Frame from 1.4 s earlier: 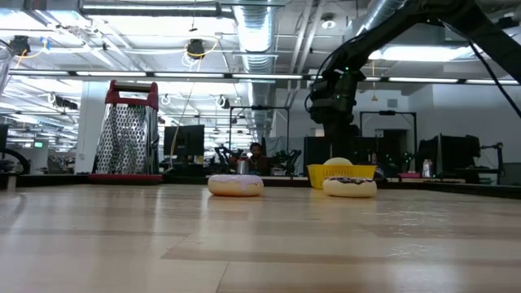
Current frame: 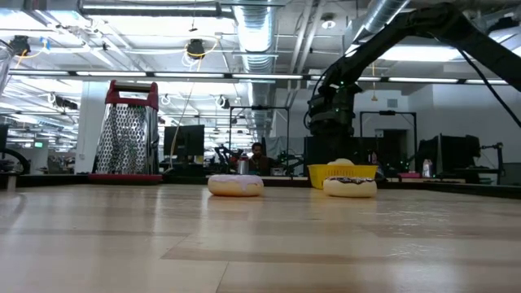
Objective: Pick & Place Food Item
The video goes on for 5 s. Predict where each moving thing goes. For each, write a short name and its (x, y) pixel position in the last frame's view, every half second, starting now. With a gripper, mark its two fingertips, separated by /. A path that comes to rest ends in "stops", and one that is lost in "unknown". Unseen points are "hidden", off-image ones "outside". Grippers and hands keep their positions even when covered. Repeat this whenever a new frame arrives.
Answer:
plain tan donut: (339, 170) (335, 165) (331, 159) (328, 156) (331, 165) (333, 174) (334, 179) stops
robot's right gripper: (332, 161)/(338, 166) (333, 160)/(337, 164) (332, 159)/(332, 159) (325, 146)/(325, 146) (327, 150)/(327, 150) (328, 163)/(330, 162) (321, 147)/(327, 149) (337, 107)/(342, 117) (351, 150)/(361, 154) (350, 168)/(361, 171) (350, 181)/(360, 183)

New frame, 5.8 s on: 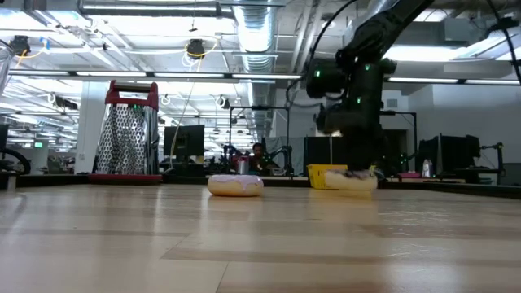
chocolate frosted donut: (351, 180) (342, 122) (342, 118) (344, 136) (347, 145) (348, 153) (348, 160) (347, 166) (347, 171) stops
robot's right gripper: (354, 183)/(358, 184) (348, 114)/(352, 117) (338, 119)/(343, 122) (348, 143)/(353, 145) (353, 153)/(358, 154) (351, 154)/(356, 155) (354, 163)/(358, 165) (349, 163)/(358, 165) (349, 152)/(361, 156) (319, 107)/(326, 116) (284, 120)/(293, 128)

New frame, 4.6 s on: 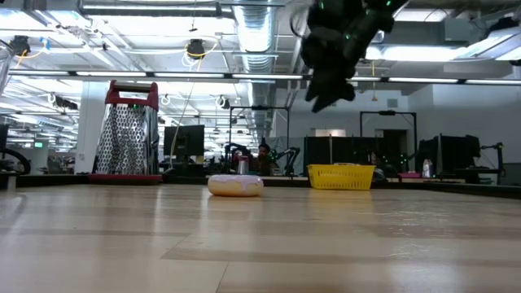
pink frosted donut: (235, 186) (235, 186) (235, 186) (235, 186) (235, 186) (235, 186) (234, 185) (232, 185) (234, 183) (244, 177) (255, 170)
robot's right gripper: (309, 102)/(315, 112) (278, 129)/(289, 139) (254, 161)/(267, 167) (247, 165)/(262, 171) (243, 164)/(259, 170) (241, 163)/(257, 169) (246, 169)/(263, 177) (233, 173)/(250, 182) (230, 174)/(247, 182) (231, 188)/(248, 194) (258, 174)/(260, 175)

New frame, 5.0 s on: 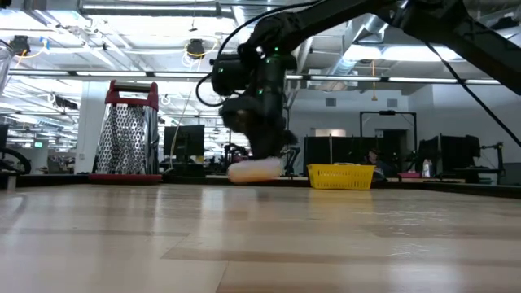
pink frosted donut: (255, 170) (274, 118) (311, 135) (328, 154) (330, 161) stops
robot's left gripper: outside outside outside outside outside outside outside outside (144, 9)/outside (142, 56)/(133, 50) (151, 85)/(147, 80)
robot's right gripper: (258, 174)/(260, 175) (275, 121)/(279, 123) (309, 130)/(314, 132) (331, 159)/(336, 160) (328, 161)/(334, 162) (324, 144)/(337, 146) (317, 35)/(321, 51) outside outside/(394, 14) (430, 14)/(403, 38) (438, 44)/(407, 63)

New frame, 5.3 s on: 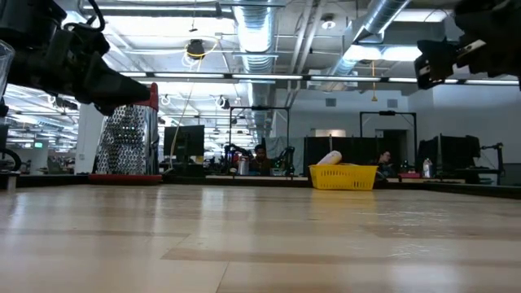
robot's right gripper: (455, 24)/(419, 45) (445, 44)/(420, 57) (420, 69)/(405, 76) (419, 72)/(404, 81) stops

